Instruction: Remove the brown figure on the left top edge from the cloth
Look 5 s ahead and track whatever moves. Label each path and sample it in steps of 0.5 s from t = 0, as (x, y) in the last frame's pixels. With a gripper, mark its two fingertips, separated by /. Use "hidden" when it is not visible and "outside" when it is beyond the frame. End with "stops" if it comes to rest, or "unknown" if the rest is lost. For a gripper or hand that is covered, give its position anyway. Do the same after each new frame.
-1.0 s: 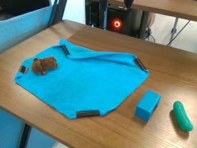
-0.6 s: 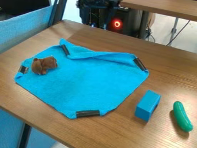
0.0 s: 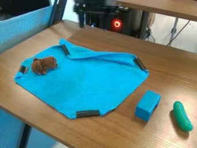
brown plush toy: (44, 65) (44, 65) (44, 65) (44, 65) (46, 63) (51, 57) (81, 60) (126, 71) (163, 81) (171, 82) (165, 76)
black robot gripper: (82, 27)/(105, 30) (39, 27)/(60, 34) (19, 45)/(34, 56) (32, 61)/(46, 72) (37, 63)/(50, 72) (44, 57)/(54, 64) (75, 60)/(84, 67) (119, 71)/(130, 78) (155, 82)/(169, 88) (159, 79)/(179, 87) (136, 48)/(163, 53)

